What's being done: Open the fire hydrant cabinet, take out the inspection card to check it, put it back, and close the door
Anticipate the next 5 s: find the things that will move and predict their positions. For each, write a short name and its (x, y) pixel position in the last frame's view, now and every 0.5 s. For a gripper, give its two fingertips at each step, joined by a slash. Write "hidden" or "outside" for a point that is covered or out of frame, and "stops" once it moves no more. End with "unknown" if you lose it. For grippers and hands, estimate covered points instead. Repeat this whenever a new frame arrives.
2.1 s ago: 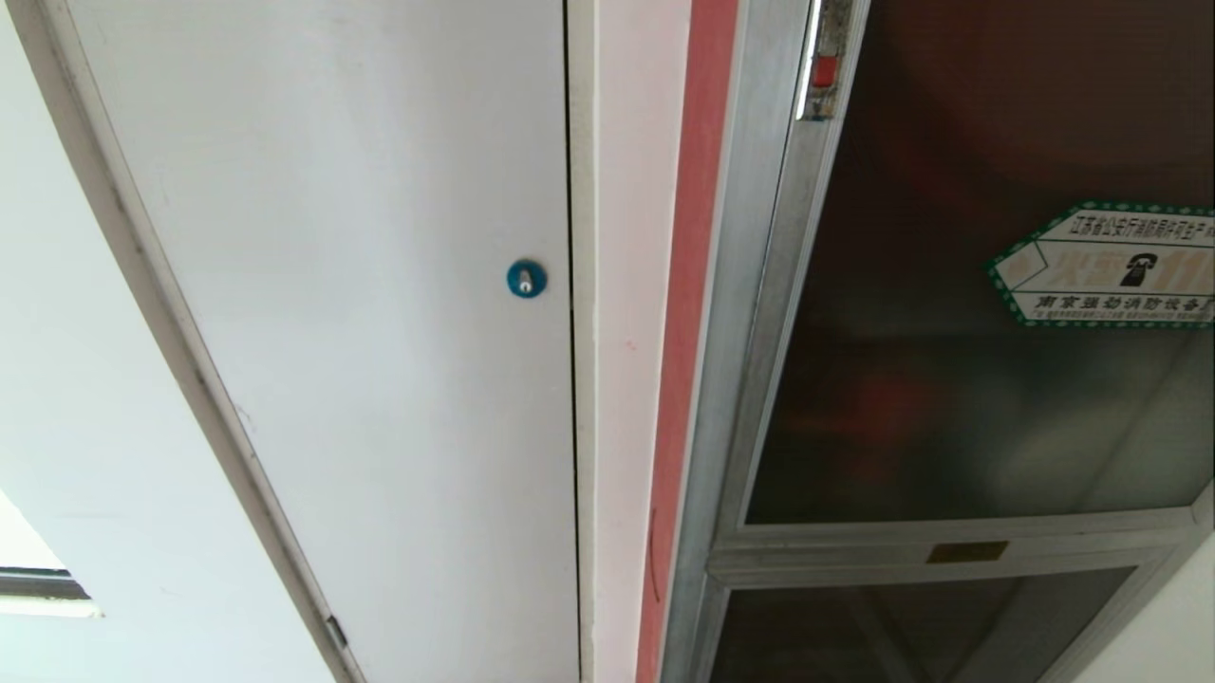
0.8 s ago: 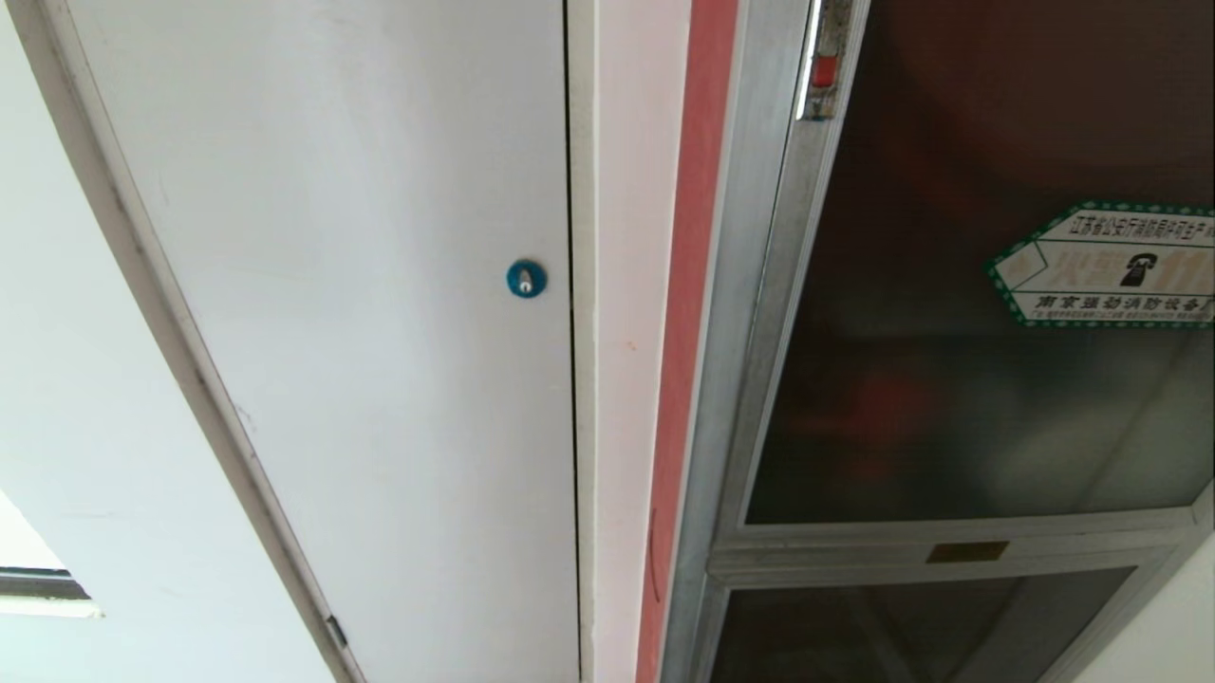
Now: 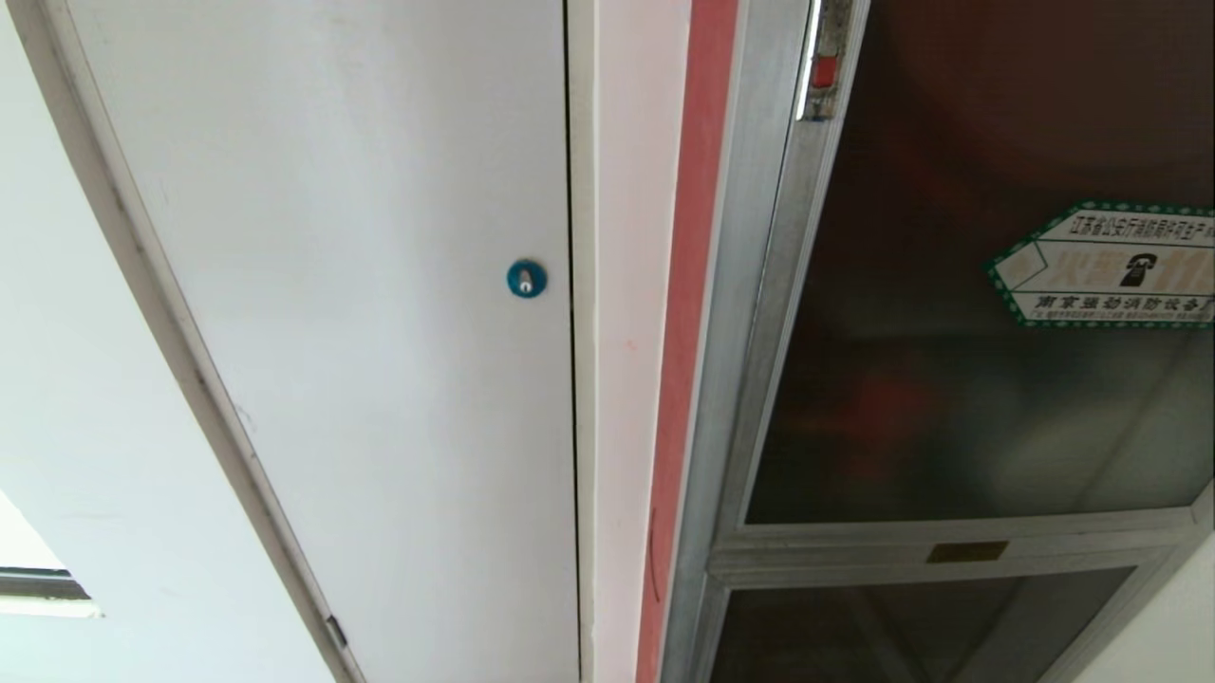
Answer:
right gripper: outside outside outside outside (991, 98)/(999, 80) (891, 78)/(897, 65) (854, 76)/(858, 67) (832, 70)/(836, 63) (818, 70)/(822, 63) stops

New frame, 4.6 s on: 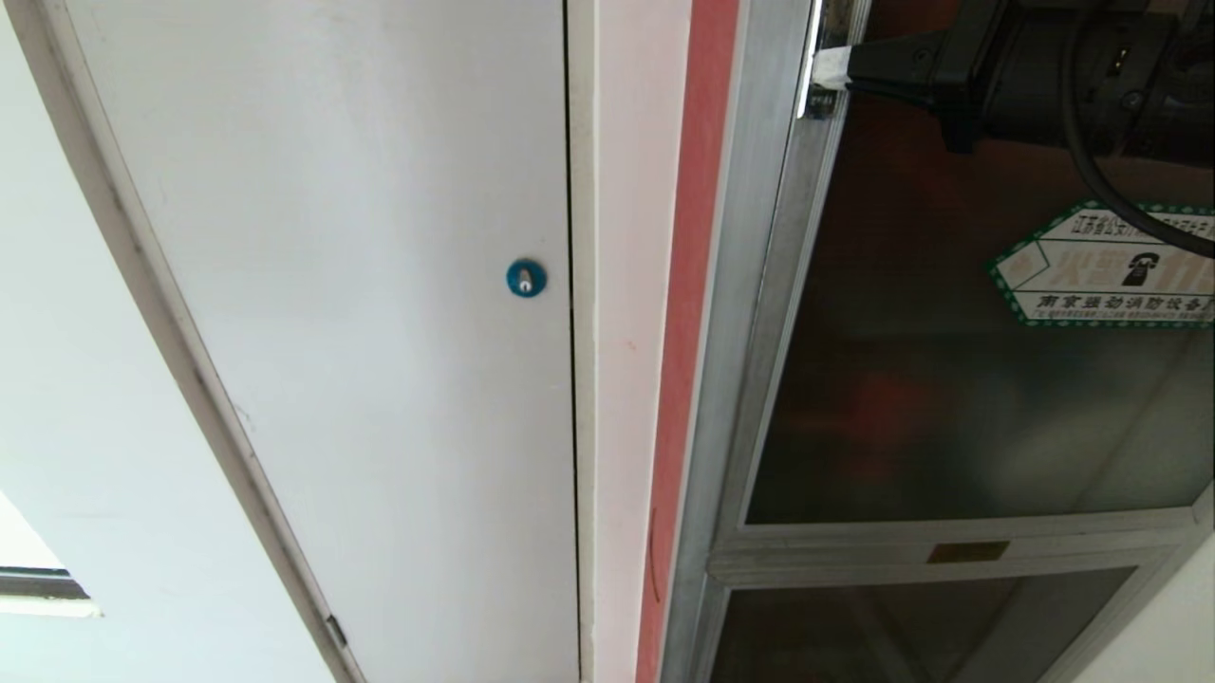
right gripper: (812, 72)/(816, 64) (815, 71)/(819, 63) (820, 87)/(824, 79) (825, 113)/(829, 104) (825, 134)/(830, 125) (814, 140)/(826, 132) (797, 135)/(822, 127) (796, 111)/(852, 101) (778, 70)/(906, 57) (771, 59)/(912, 46) (764, 47)/(918, 36)

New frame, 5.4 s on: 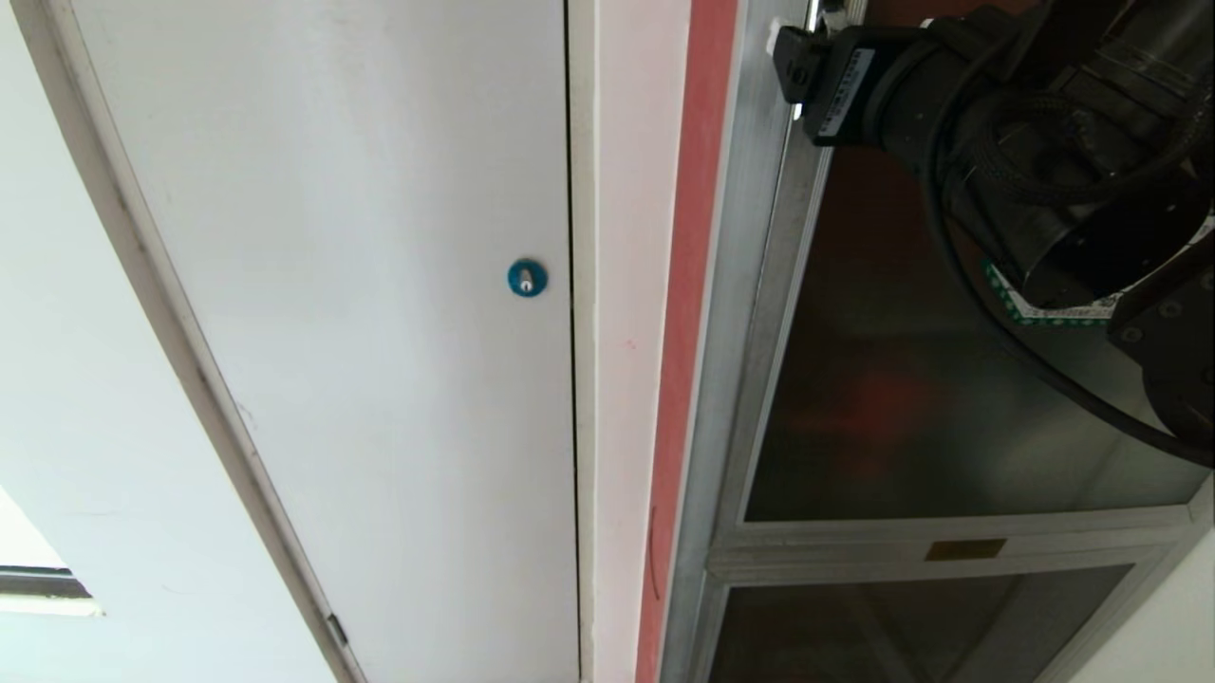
right gripper: (773, 36)/(928, 27) (803, 35)/(904, 27) (822, 31)/(878, 26) (834, 26)/(861, 22) (841, 23)/(867, 16) (851, 27)/(878, 12) (867, 27)/(893, 11) (862, 71)/(909, 57) (833, 104)/(932, 89) (837, 125)/(982, 109) (937, 164)/(1066, 150)

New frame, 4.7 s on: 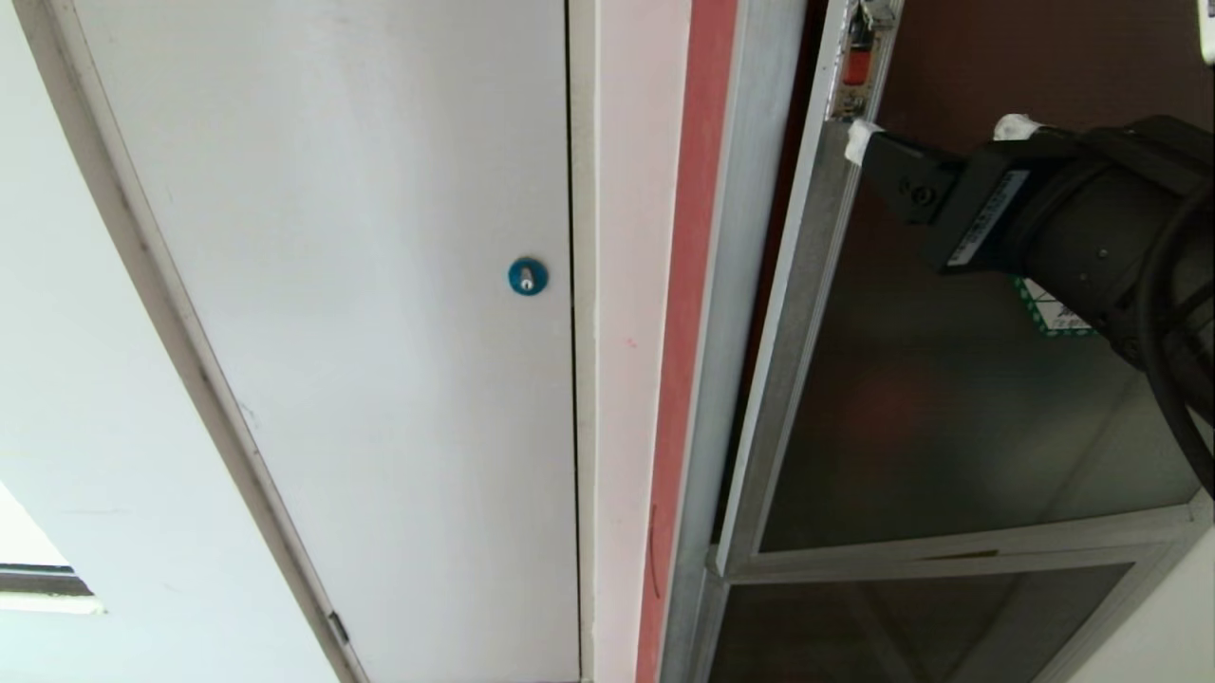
right gripper: (852, 140)/(1012, 125) (1010, 185)/(1112, 172) (1167, 230)/(1213, 218) outside outside outside outside outside outside outside outside

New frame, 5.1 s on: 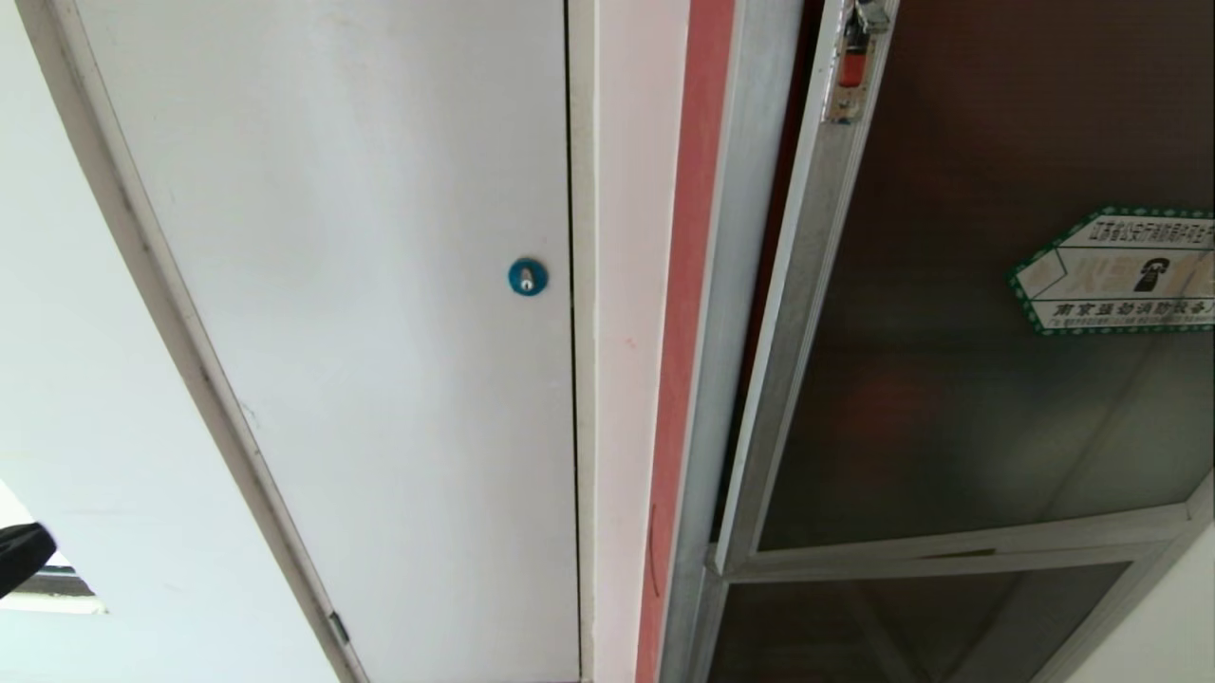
metal-framed glass cabinet door: (1000, 288) (1000, 288) (1000, 288) (1000, 288) (1000, 288) (1003, 290) (1010, 295) (1016, 300) (1057, 338) (1127, 461) (1185, 564)
left gripper: (49, 543)/(42, 529) (347, 420)/(343, 410) (581, 340)/(579, 332) (686, 329)/(684, 323) (729, 331)/(726, 324) (764, 333)/(760, 325) (790, 334)/(786, 326) (816, 335)/(812, 328) (899, 390)/(894, 381) (1021, 476)/(1013, 465) (1171, 563)/(1165, 551)

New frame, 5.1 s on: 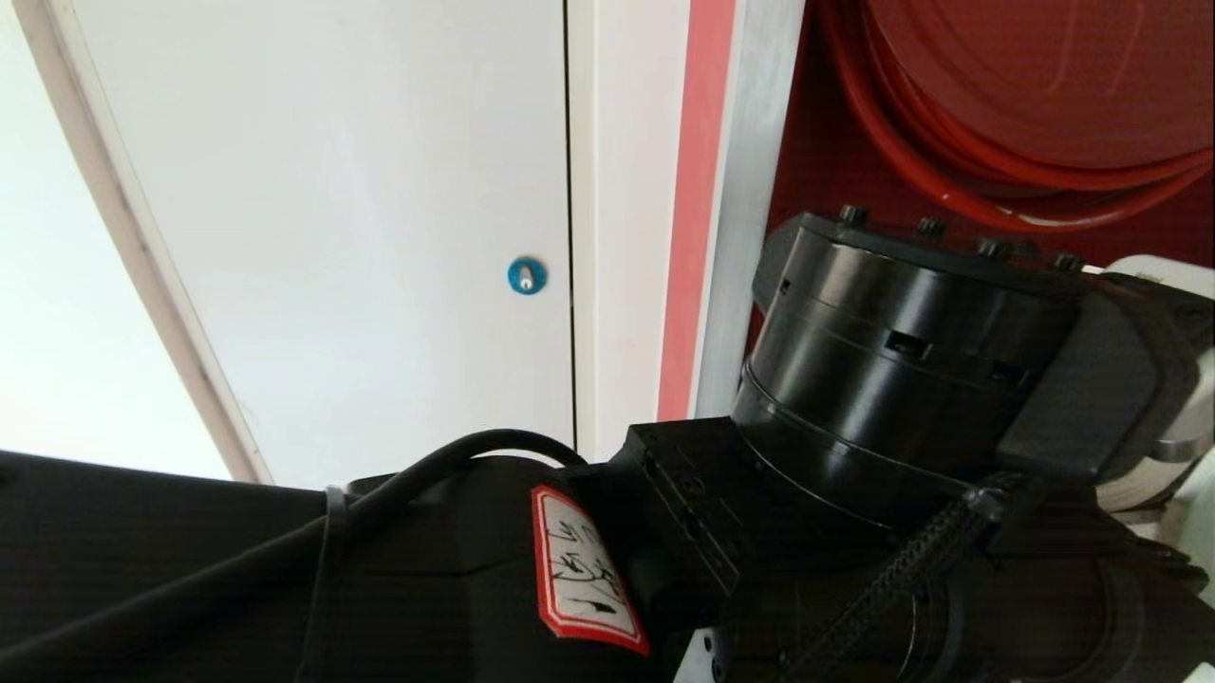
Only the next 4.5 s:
metal-framed glass cabinet door: (1200, 588) (1200, 553) (1185, 580) (1180, 584) stops
left gripper: (1213, 586)/(1207, 575) outside (1078, 550)/(1069, 539) (755, 461)/(749, 452) (486, 439)/(481, 431) (307, 487)/(301, 477) (128, 534)/(121, 523) outside outside outside

